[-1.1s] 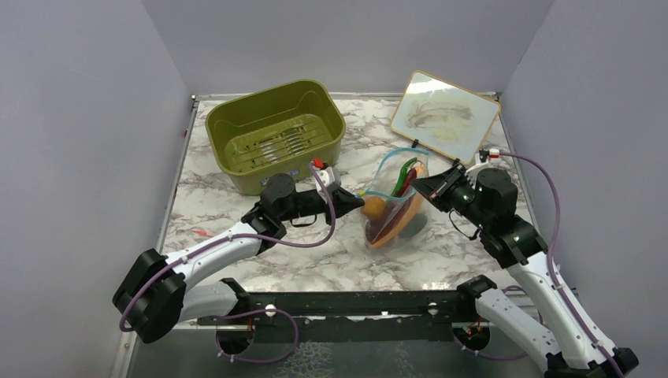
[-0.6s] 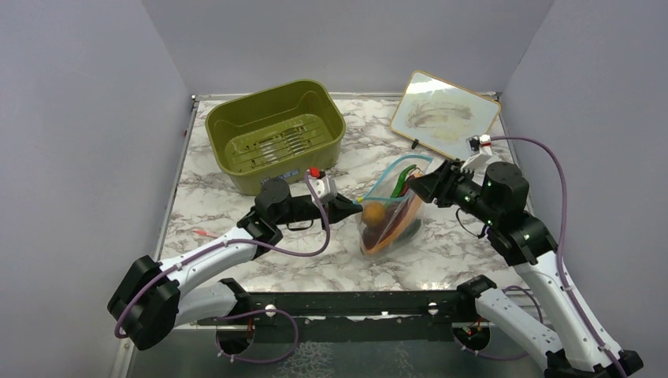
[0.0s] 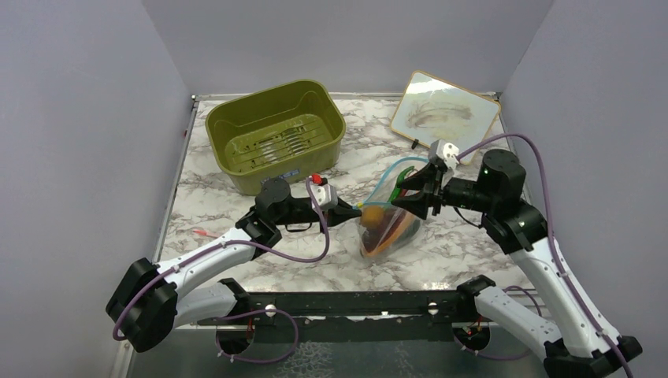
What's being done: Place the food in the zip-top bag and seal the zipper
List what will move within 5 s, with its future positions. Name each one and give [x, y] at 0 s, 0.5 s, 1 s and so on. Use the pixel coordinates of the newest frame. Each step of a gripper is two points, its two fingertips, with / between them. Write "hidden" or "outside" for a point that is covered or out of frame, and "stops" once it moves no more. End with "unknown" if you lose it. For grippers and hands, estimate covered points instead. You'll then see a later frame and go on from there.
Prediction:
clear zip-top bag with food: [394, 209] [391, 211] [391, 213] [390, 215] [389, 218] [387, 221] [386, 225] [385, 230] [381, 231] stops
robot's left gripper: [363, 213]/[363, 213] [363, 215]/[363, 215] [363, 217]/[363, 217] [362, 217]/[362, 218] [361, 217]/[361, 218] [358, 217]/[358, 217] [359, 215]/[359, 215] [368, 210]/[367, 223] [368, 216]/[368, 217] [361, 206]/[361, 207] [348, 192]/[348, 192]
robot's right gripper: [392, 199]/[397, 184] [378, 208]/[377, 194] [360, 214]/[358, 201] [356, 214]/[355, 207] [357, 211]/[357, 210] [364, 210]/[364, 209] [380, 207]/[380, 206] [370, 213]/[370, 212] [369, 212]/[369, 210] [380, 210]/[380, 208] [402, 209]/[402, 208]

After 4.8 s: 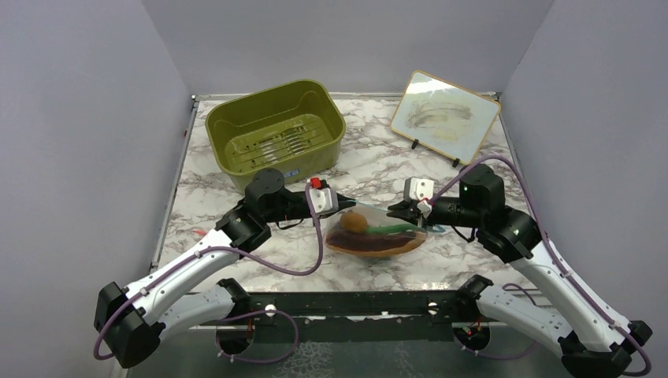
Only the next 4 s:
robot's left gripper: [355, 200]/[355, 201] [341, 183]/[341, 184] [339, 185]/[339, 186] [335, 208]/[335, 208] [343, 196]/[344, 199] [328, 160]/[349, 183] [312, 146]/[341, 162] [302, 141]/[334, 153] [298, 136]/[331, 148]
robot's right gripper: [389, 210]/[389, 208] [417, 208]/[418, 206] [431, 212]/[431, 210] [426, 229]/[426, 227] [414, 213]/[415, 211] [414, 198]/[421, 188] [399, 193]/[427, 176] [418, 165]/[449, 165] [423, 165]/[454, 166]

